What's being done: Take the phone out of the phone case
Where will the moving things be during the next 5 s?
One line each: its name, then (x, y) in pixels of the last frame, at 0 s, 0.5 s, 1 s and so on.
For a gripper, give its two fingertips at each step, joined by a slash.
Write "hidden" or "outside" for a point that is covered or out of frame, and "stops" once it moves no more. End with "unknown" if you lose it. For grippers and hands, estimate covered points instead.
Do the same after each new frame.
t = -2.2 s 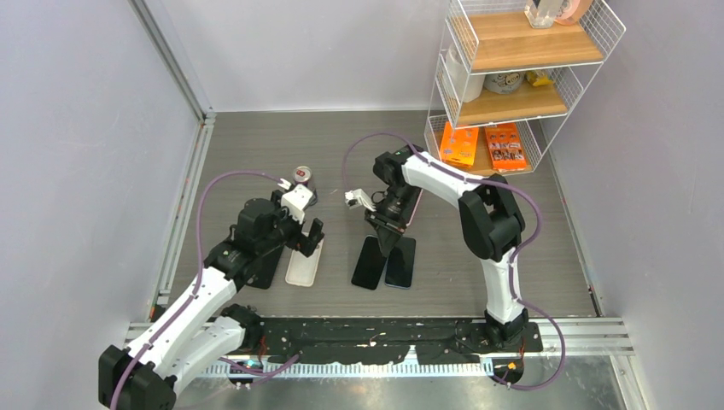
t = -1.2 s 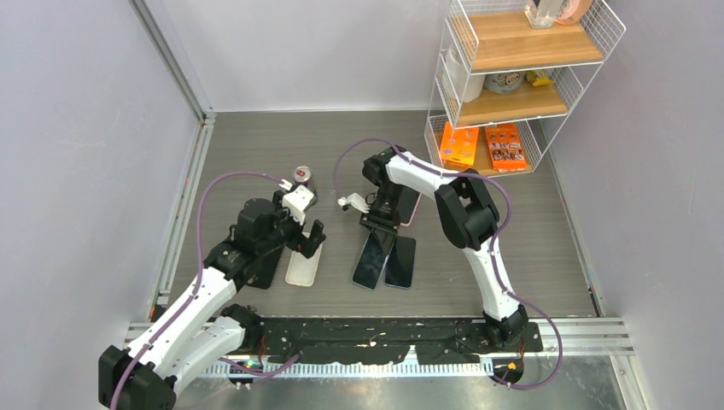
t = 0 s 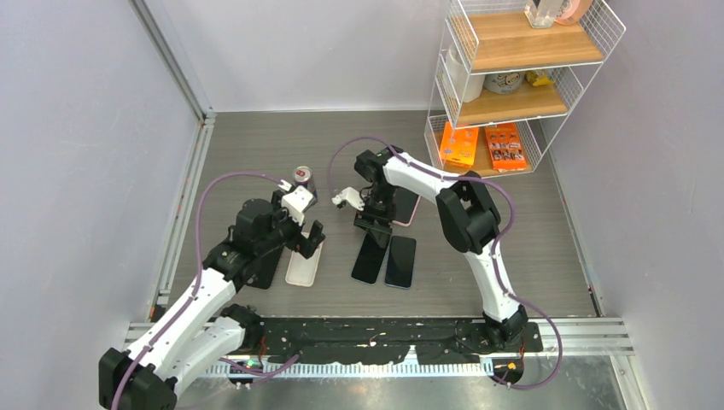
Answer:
blue smartphone with black screen: (405, 200) (405, 200) (405, 200) (405, 200) (402, 201) (397, 202) (391, 202) (387, 199) stops
pink phone case: (405, 200) (405, 200) (405, 200) (405, 200) (402, 201) (397, 202) (391, 202) (387, 199) stops
robot's right gripper: (383, 246)/(385, 231) (381, 237)/(386, 214) (394, 219)/(409, 196) (402, 209)/(423, 193) (400, 217)/(421, 205) (394, 218)/(415, 207) (381, 226)/(401, 214) (364, 224)/(381, 211) (374, 204)/(387, 181) (391, 212)/(397, 187) (395, 210)/(399, 185)

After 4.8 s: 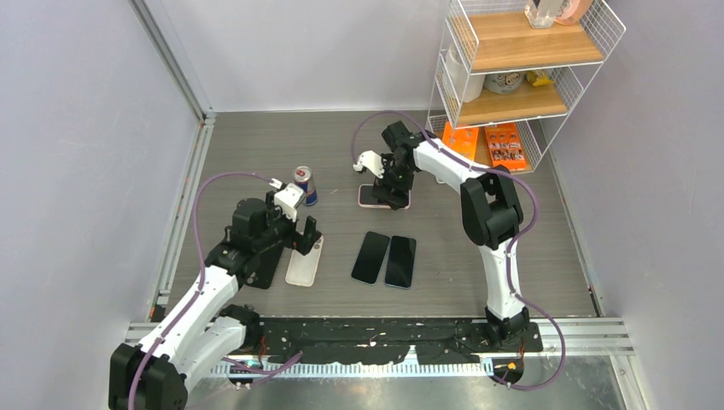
robot's left gripper: (294, 215)/(320, 232) (294, 215)/(320, 233) (295, 216)/(320, 234) (296, 216)/(321, 234) (295, 216)/(320, 234) (295, 216)/(321, 233) (308, 215)/(329, 234) (329, 194)/(345, 206) (349, 196)/(361, 199) (362, 192)/(371, 191) (376, 194)/(376, 194)
robot's right gripper: (394, 209)/(398, 184) (394, 210)/(397, 186) (393, 211)/(396, 187) (388, 212)/(390, 188) (386, 209)/(387, 190) (389, 218)/(392, 198) (388, 209)/(395, 186) stops

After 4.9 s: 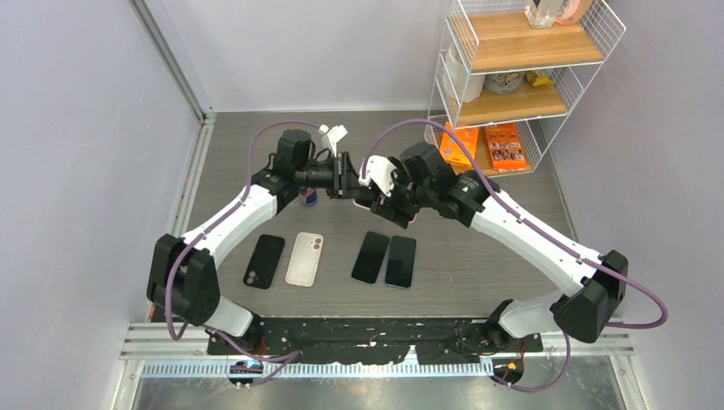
blue smartphone with black screen: (386, 199) (387, 202) (378, 207) (364, 212) (360, 231) (359, 235) (359, 231) (367, 235) (372, 238) stops
pink phone case: (386, 199) (387, 202) (378, 207) (364, 212) (360, 231) (359, 235) (359, 231) (367, 235) (372, 237) stops
robot's left gripper: (372, 195)/(375, 195) (376, 196)/(377, 196) (368, 202)/(368, 203) (347, 208)/(348, 211) (344, 228)/(344, 231) (343, 233)/(342, 237) (344, 226)/(344, 230) (347, 204)/(351, 234) (355, 212)/(358, 227) (359, 218)/(360, 224) (362, 220)/(363, 222)
robot's right gripper: (386, 215)/(395, 186) (388, 215)/(398, 187) (394, 215)/(410, 179) (407, 231)/(417, 189) (396, 251)/(394, 212) (380, 246)/(377, 226) (375, 240)/(374, 236) (390, 247)/(389, 242) stops

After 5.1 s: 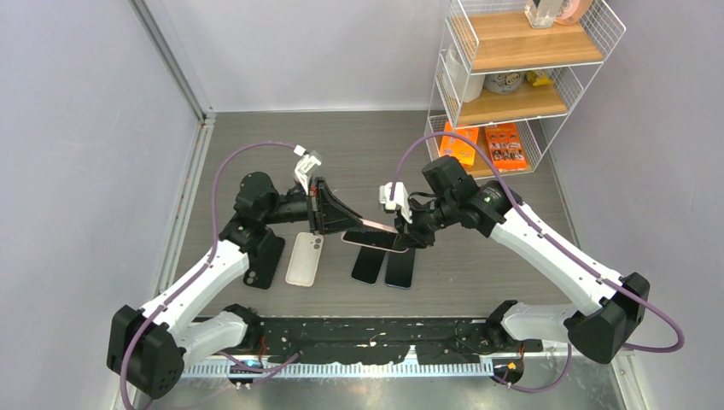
blue smartphone with black screen: (376, 237) (385, 233) (392, 231) (396, 231) (397, 232) (393, 234) (387, 234) (383, 235) (378, 237) stops
pink phone case: (376, 236) (385, 232) (392, 230) (396, 230) (397, 231) (393, 233) (387, 233) (383, 235) (378, 236) stops
robot's left gripper: (363, 220)/(363, 222) (371, 215)/(371, 216) (378, 214)/(378, 214) (382, 214)/(382, 214) (382, 216)/(382, 216) (379, 219)/(379, 220) (371, 220)/(372, 230) (356, 225)/(352, 255) (352, 230)/(349, 262) (353, 245)/(350, 265) (354, 250)/(352, 263)
robot's right gripper: (394, 246)/(394, 242) (404, 243)/(404, 238) (412, 240)/(412, 236) (416, 241)/(417, 236) (418, 243)/(418, 238) (415, 244)/(415, 239) (407, 246)/(407, 241) (404, 244)/(403, 239) (399, 248)/(398, 244) stops

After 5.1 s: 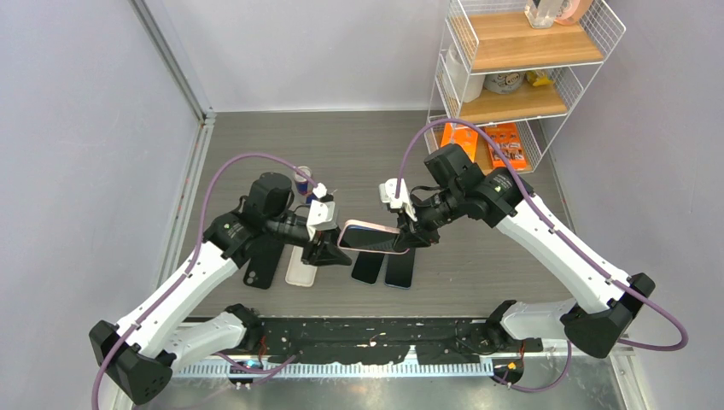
robot's left gripper: (354, 250)/(353, 262) (355, 251)/(355, 254) (355, 252)/(353, 257) (354, 253)/(352, 258) (352, 255)/(349, 260) (351, 250)/(348, 256) (354, 250)/(352, 255) (361, 243)/(361, 247) (358, 249)/(358, 254) (345, 241)/(340, 266) (342, 251)/(337, 277)
robot's right gripper: (394, 248)/(393, 243) (395, 248)/(394, 243) (395, 251)/(393, 246) (395, 254)/(394, 249) (394, 256)/(392, 251) (395, 258)/(393, 254) (397, 259)/(396, 255) (401, 260)/(400, 256) (400, 258)/(399, 253) stops

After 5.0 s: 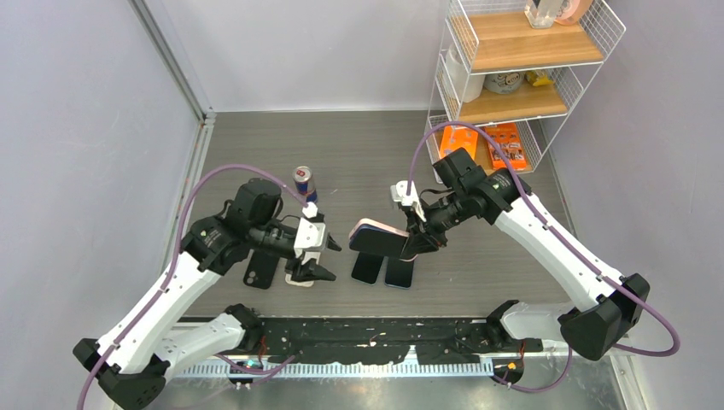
robot's left gripper: (341, 251)/(337, 277) (349, 247)/(346, 272) (351, 247)/(348, 271) (352, 248)/(348, 272) (352, 249)/(348, 273) (356, 244)/(354, 266) (367, 239)/(365, 257) (370, 239)/(369, 251) (374, 244)/(373, 246) (367, 248)/(367, 250) (367, 245)/(367, 246)
robot's right gripper: (403, 253)/(402, 249) (403, 254)/(402, 250) (403, 255)/(402, 250) (403, 255)/(402, 250) (402, 254)/(401, 249) (403, 252)/(403, 248) (401, 252)/(401, 248) (401, 253)/(400, 249) (402, 256)/(401, 243) (393, 236)/(394, 214) (374, 222)/(376, 203)

